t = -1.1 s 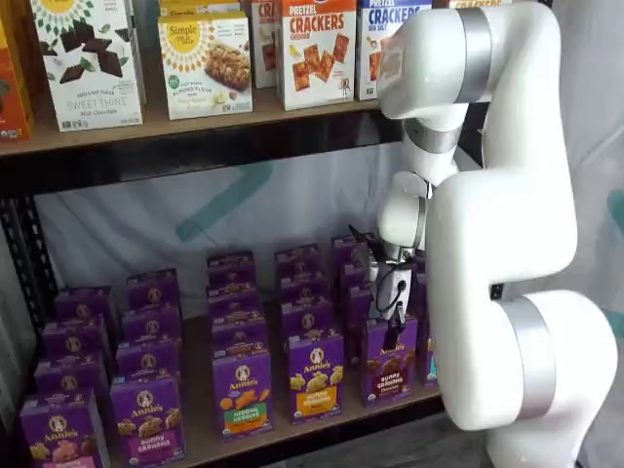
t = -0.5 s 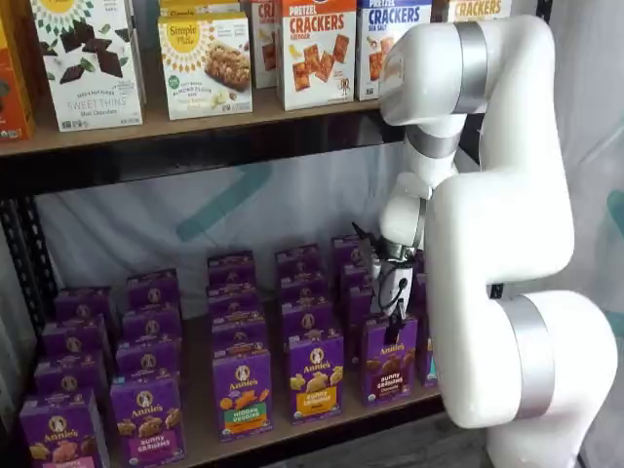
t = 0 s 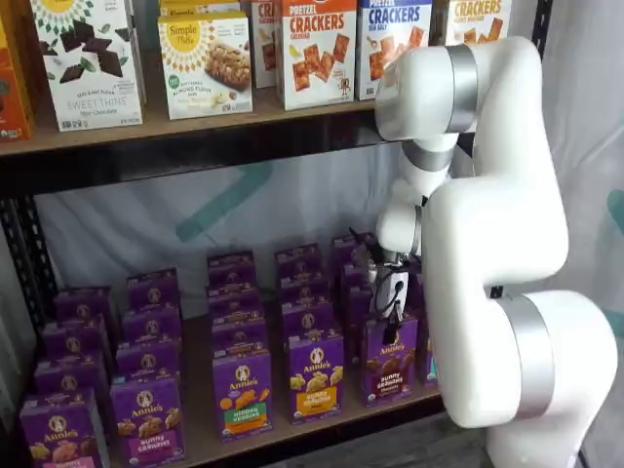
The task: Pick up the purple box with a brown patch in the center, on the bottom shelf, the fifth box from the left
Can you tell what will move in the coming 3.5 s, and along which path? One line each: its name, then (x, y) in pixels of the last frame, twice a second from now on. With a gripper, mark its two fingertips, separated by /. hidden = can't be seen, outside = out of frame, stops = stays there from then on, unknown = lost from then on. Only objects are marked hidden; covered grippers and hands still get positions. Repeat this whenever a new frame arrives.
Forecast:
robot gripper: (388, 344)/(378, 327) (392, 353)/(379, 333) (391, 361)/(378, 339) (389, 360)/(379, 342) (387, 359)/(380, 345) stops

